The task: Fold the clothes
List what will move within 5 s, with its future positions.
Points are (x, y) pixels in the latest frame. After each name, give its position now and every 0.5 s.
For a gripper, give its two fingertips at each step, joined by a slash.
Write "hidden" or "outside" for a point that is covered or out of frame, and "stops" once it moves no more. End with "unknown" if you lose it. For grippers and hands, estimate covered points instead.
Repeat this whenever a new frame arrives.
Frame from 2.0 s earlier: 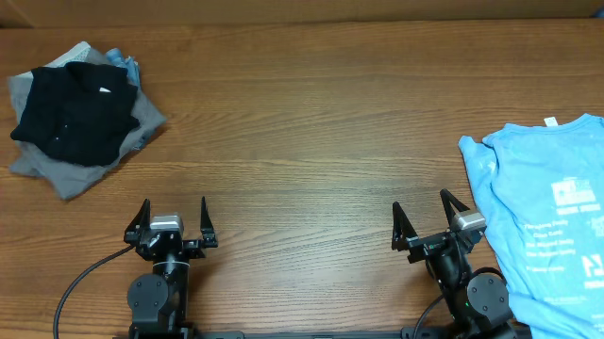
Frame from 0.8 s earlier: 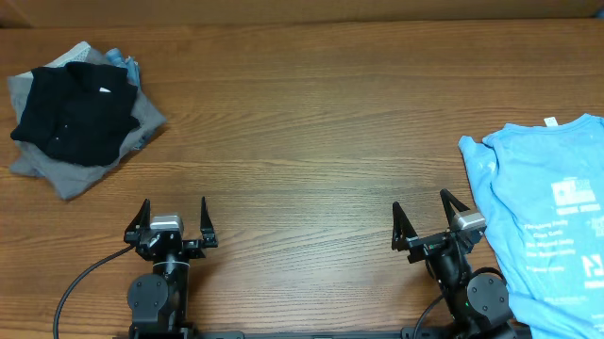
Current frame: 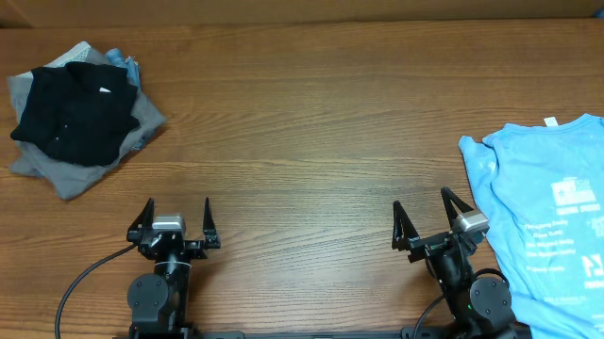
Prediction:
robot's left gripper: (152, 202)/(204, 200) (175, 190)/(225, 200) (164, 199)/(221, 213) (157, 174)/(213, 180) (162, 163)/(217, 169) (173, 170)/(224, 172) (180, 169)/(228, 171) (184, 167)/(231, 167) (186, 171)/(232, 170) (187, 178)/(233, 176) (189, 178)/(235, 176)
robot's right gripper: (396, 204)/(441, 191) (388, 210)/(429, 195) (396, 210)/(439, 190) (382, 178)/(431, 169) (388, 157)/(435, 167) (473, 125)/(503, 152) (487, 141)/(512, 162) (490, 146)/(506, 159) (495, 153)/(496, 153) (509, 135)/(509, 135) (505, 128)/(522, 140)

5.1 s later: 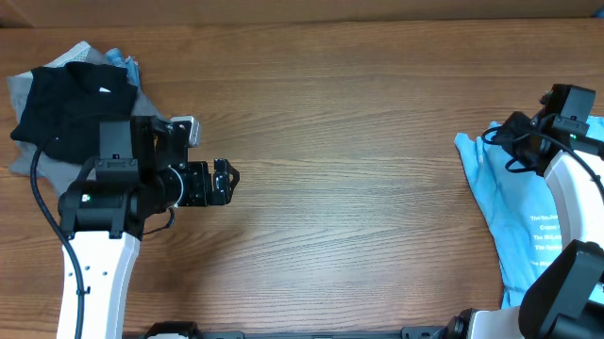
light blue printed T-shirt: (557, 221) (555, 224) (555, 223) (558, 218) (536, 205) (473, 216) (442, 232) (442, 232) (442, 232) (442, 232) (437, 229)
robot's left gripper: (188, 178)/(234, 176) (188, 178)/(234, 176) (188, 178)/(234, 177) (188, 179)/(234, 177) (180, 165)/(229, 165) (121, 145)/(188, 147) (145, 147)/(206, 151) (274, 127)/(318, 145) (309, 146)/(340, 159) (321, 155)/(347, 172) (330, 171)/(331, 171)
robot's right gripper: (497, 131)/(516, 145) (476, 149)/(486, 157) (479, 158)/(479, 158) (503, 121)/(503, 121) (490, 68)/(490, 68) (282, 142)/(314, 129) (367, 83)/(412, 85) (440, 87)/(487, 105) (446, 92)/(493, 112) (442, 97)/(490, 119) (443, 97)/(492, 119)

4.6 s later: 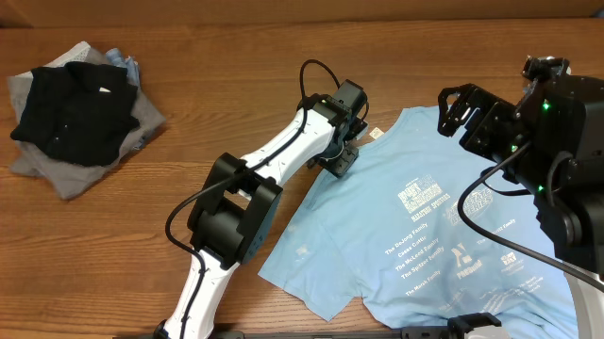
light blue printed T-shirt: (442, 232) (435, 227) (404, 216) (371, 204) (357, 199) stops
black T-shirt: hidden hidden hidden (523, 213) (518, 213) (517, 213) (534, 214) (554, 216) (568, 217) (568, 221) (568, 224)
robot's left gripper: (324, 156)/(343, 168) (324, 170)/(324, 170) (245, 123)/(245, 123) (202, 129)/(202, 129) (144, 102)/(163, 102) (167, 101)/(184, 103) (219, 97)/(243, 103) (221, 98)/(245, 104) (218, 100)/(246, 109) (211, 102)/(243, 112) (210, 104)/(242, 114)
robot's right gripper: (442, 97)/(490, 119) (443, 97)/(492, 119) (444, 97)/(494, 119) (465, 95)/(512, 124) (443, 90)/(483, 113) (464, 117)/(484, 136) (453, 168)/(456, 171) (513, 174)/(514, 176) (550, 143)/(557, 163) (424, 105)/(444, 119) (386, 131)/(415, 135)

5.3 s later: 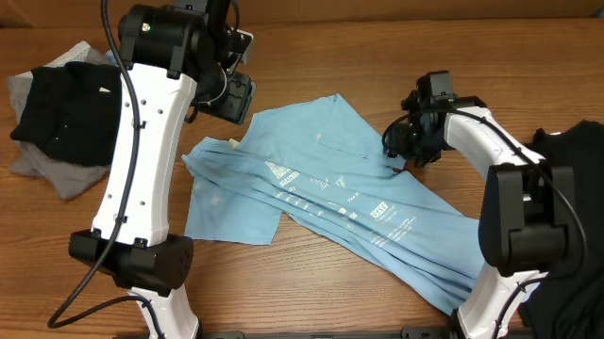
light blue printed T-shirt: (358, 198) (360, 179) (363, 159) (362, 160) (360, 162) (359, 164) (347, 169) (321, 180) (316, 182) stops
robot's left gripper: (210, 104)/(243, 114) (210, 104)/(243, 114) (209, 100)/(245, 111) (214, 93)/(252, 104) (209, 151)/(243, 157) (199, 188)/(233, 188) (198, 211)/(199, 210) (135, 219)/(135, 219) (114, 206)/(135, 194) (184, 142)/(226, 143) (235, 92)/(257, 96)
robot's right gripper: (384, 151)/(406, 154) (381, 135)/(382, 135) (395, 7)/(396, 7) (395, 35)/(434, 46) (418, 52)/(463, 63) (410, 73)/(454, 85) (409, 81)/(452, 94) (408, 92)/(450, 110) (436, 106)/(472, 131) (421, 94)/(455, 120) (411, 96)/(442, 122)

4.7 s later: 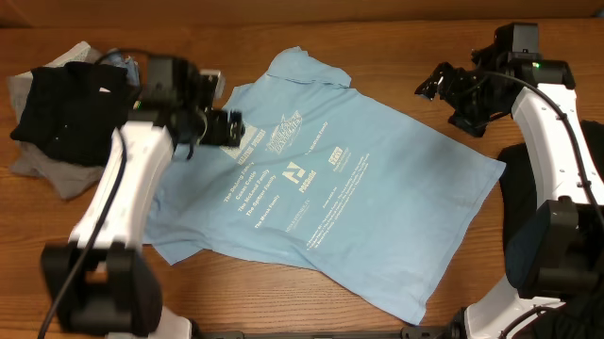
light blue printed T-shirt: (313, 184) (313, 184) (313, 184) (281, 172) (265, 166) (265, 166) (268, 162) (273, 156) (278, 149) stops
robot's left gripper: (204, 122)/(242, 125) (256, 98)/(259, 99) (257, 109)/(257, 109) (197, 108)/(197, 108) (190, 76)/(194, 75) (165, 47)/(185, 44) (192, 80)/(227, 85) (190, 78)/(229, 85) (188, 76)/(229, 83) (188, 85)/(230, 92) (186, 87)/(228, 96)
robot's right gripper: (416, 93)/(448, 119) (407, 98)/(439, 124) (407, 98)/(439, 124) (410, 100)/(444, 125) (420, 102)/(456, 122) (415, 120)/(440, 133) (419, 124)/(424, 127) (431, 84)/(431, 84) (448, 57)/(481, 75) (452, 96)/(485, 123) (418, 171)/(447, 194)

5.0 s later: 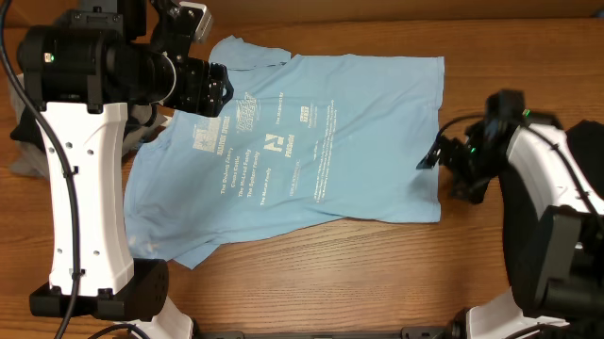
robot's left gripper: (186, 87)/(228, 96) (184, 85)/(229, 96) (184, 79)/(230, 90) stops
robot's right gripper: (418, 171)/(447, 194) (406, 208)/(415, 216) (407, 158)/(411, 162) (416, 193)/(442, 211) (408, 205)/(409, 206) (403, 134)/(417, 151) (425, 161)/(444, 178) (400, 171)/(401, 172) (396, 157)/(398, 159) (405, 146)/(415, 156) (393, 154)/(407, 164)

